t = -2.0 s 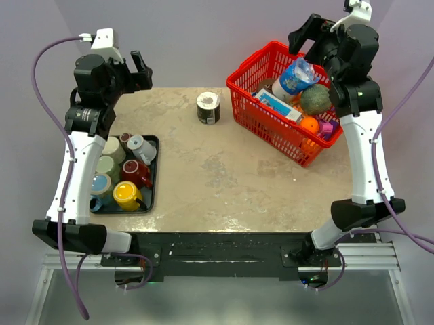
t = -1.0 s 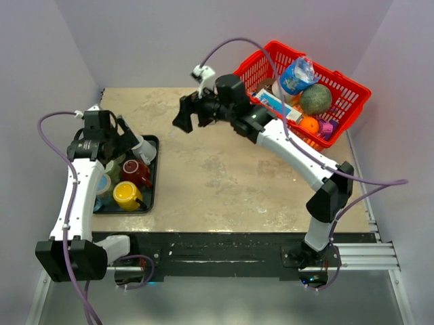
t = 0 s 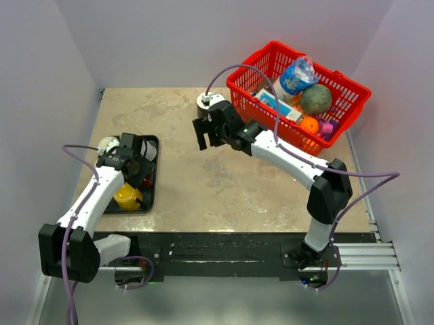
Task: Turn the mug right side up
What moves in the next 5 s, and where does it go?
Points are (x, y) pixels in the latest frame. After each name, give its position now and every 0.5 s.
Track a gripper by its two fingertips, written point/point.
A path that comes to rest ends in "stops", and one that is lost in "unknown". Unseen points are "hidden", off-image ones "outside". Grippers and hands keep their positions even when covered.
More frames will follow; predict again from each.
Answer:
dark red floral mug: (136, 173) (136, 173) (136, 173) (136, 173) (136, 173) (136, 168) (138, 164) (142, 153) (159, 125) (175, 97) (181, 93)
robot's left gripper: (141, 181)/(150, 170) (139, 184)/(148, 175) (139, 184)/(148, 176) (140, 185)/(145, 179) (142, 183)/(145, 180) (140, 176)/(143, 173) (143, 177)/(145, 173) (145, 168)/(148, 165) (166, 140)/(168, 137) (184, 112)/(186, 111) (189, 115)/(190, 114)
robot's right gripper: (200, 142)/(221, 134) (210, 141)/(231, 136) (212, 143)/(233, 138) (214, 142)/(234, 138) (215, 142)/(235, 137) (212, 131)/(233, 128) (209, 131)/(229, 129) (204, 135)/(224, 133) (192, 132)/(207, 131) (185, 126)/(193, 125) (188, 119)/(190, 119)

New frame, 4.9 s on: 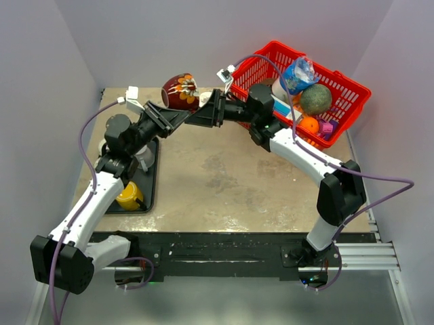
dark red floral mug: (180, 93) (182, 92) (183, 92) (184, 93) (182, 97) (189, 102) (211, 109) (236, 134) (245, 145) (245, 148) (245, 150)
robot's left gripper: (188, 114)/(189, 112) (190, 113)/(191, 112) (191, 115)/(191, 113) (191, 115)/(192, 114) (190, 118)/(193, 115) (183, 125)/(195, 121) (168, 140)/(186, 134) (165, 144)/(184, 136) (165, 146)/(184, 138) (164, 149)/(183, 140) (155, 146)/(176, 138)
robot's right gripper: (186, 121)/(190, 120) (191, 116)/(191, 117) (190, 119)/(190, 120) (191, 121)/(191, 122) (190, 122)/(190, 122) (191, 124)/(192, 125) (213, 127)/(215, 128) (240, 154)/(243, 155) (245, 164)/(248, 165) (245, 167)/(248, 167) (235, 161)/(254, 162)

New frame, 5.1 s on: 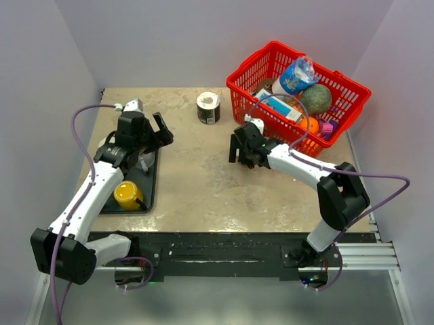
pale grey footed mug: (142, 154) (142, 154) (142, 154) (142, 154) (142, 154) (142, 154) (143, 154) (149, 145) (173, 108) (178, 78) (180, 73)
robot's left gripper: (150, 144)/(172, 135) (133, 161)/(156, 152) (131, 165)/(151, 159) (136, 165)/(150, 162) (140, 166)/(150, 164) (141, 165)/(148, 163) (142, 164)/(145, 164) (149, 156)/(152, 155) (176, 122)/(177, 121) (181, 95)/(182, 93) (184, 91)/(184, 90)
robot's right gripper: (234, 158)/(255, 159) (229, 137)/(253, 140) (230, 139)/(253, 141) (232, 141)/(255, 143) (233, 141)/(256, 144) (233, 141)/(256, 144) (232, 142)/(255, 145) (226, 141)/(247, 144) (199, 126)/(211, 124) (191, 112)/(195, 111) (187, 101)/(188, 102)

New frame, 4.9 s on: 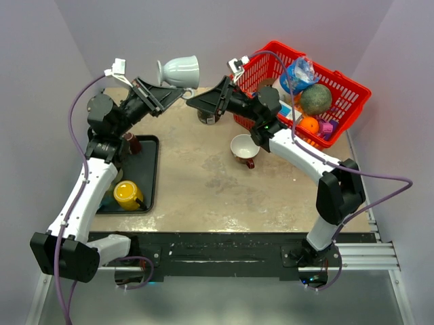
pale grey footed mug: (180, 72) (182, 74) (180, 74) (190, 91) (206, 107) (212, 128) (216, 140) hidden hidden (217, 143) (217, 143)
robot's left gripper: (183, 90)/(183, 89) (186, 94)/(186, 93) (185, 93)/(187, 91) (180, 110)/(191, 104) (151, 125)/(171, 117) (134, 131)/(157, 120) (133, 133)/(156, 122) (132, 136)/(155, 125) (133, 137)/(156, 126) (131, 145)/(155, 136) (117, 157)/(138, 145)
robot's right gripper: (187, 101)/(188, 103) (188, 96)/(188, 97) (187, 97)/(187, 97) (190, 107)/(190, 108) (211, 122)/(213, 122) (214, 145)/(217, 145) (216, 152)/(218, 151) (217, 152)/(222, 152) (209, 150)/(227, 149) (203, 133)/(227, 132) (212, 132)/(235, 132)

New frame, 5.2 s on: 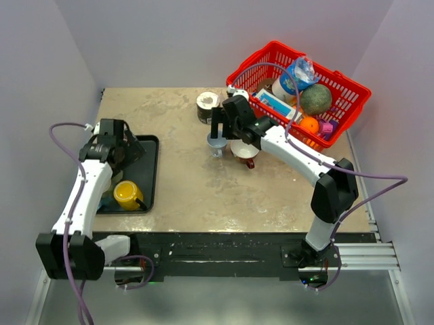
yellow mug with black handle: (128, 196) (128, 196) (128, 196) (128, 196) (128, 195) (131, 190) (143, 158) (155, 126) (165, 99) (170, 89) (175, 87)
robot's left gripper: (120, 169)/(141, 154) (124, 200)/(140, 180) (133, 211)/(145, 196) (136, 205)/(141, 197) (138, 202)/(139, 200) (142, 197)/(144, 195) (150, 166)/(152, 164) (164, 131)/(165, 130) (171, 117)/(172, 115) (178, 108)/(178, 107) (182, 106)/(182, 106)
robot's right gripper: (213, 132)/(236, 132) (213, 139)/(236, 139) (217, 138)/(240, 138) (217, 138)/(240, 139) (218, 139)/(240, 139) (218, 133)/(241, 133) (198, 134)/(217, 133) (179, 129)/(191, 128) (175, 119)/(181, 120) (180, 118)/(181, 120) (189, 111)/(186, 112)

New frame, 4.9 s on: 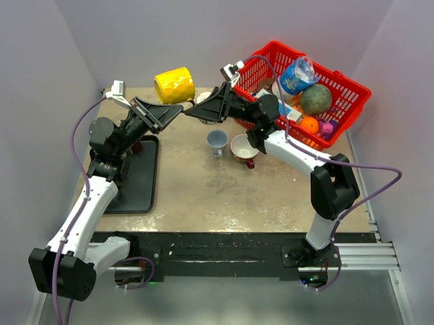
yellow mug with black handle: (174, 86) (178, 88) (180, 97) (184, 111) (188, 125) (190, 140) hidden (192, 145) stops
robot's left gripper: (181, 107)/(182, 106) (185, 110)/(185, 110) (185, 113)/(186, 112) (164, 120)/(180, 113) (131, 139)/(152, 125) (126, 141)/(149, 128) (124, 146)/(147, 133) (123, 147)/(147, 134) (101, 149)/(125, 134) (75, 179)/(94, 159) (78, 198)/(89, 174)
robot's right gripper: (189, 112)/(185, 113) (187, 107)/(185, 109) (186, 109)/(186, 110) (188, 116)/(189, 117) (197, 134)/(200, 134) (192, 154)/(195, 153) (195, 157)/(198, 157) (185, 153)/(201, 148) (186, 139)/(207, 135) (210, 132)/(231, 131) (216, 130)/(237, 131)

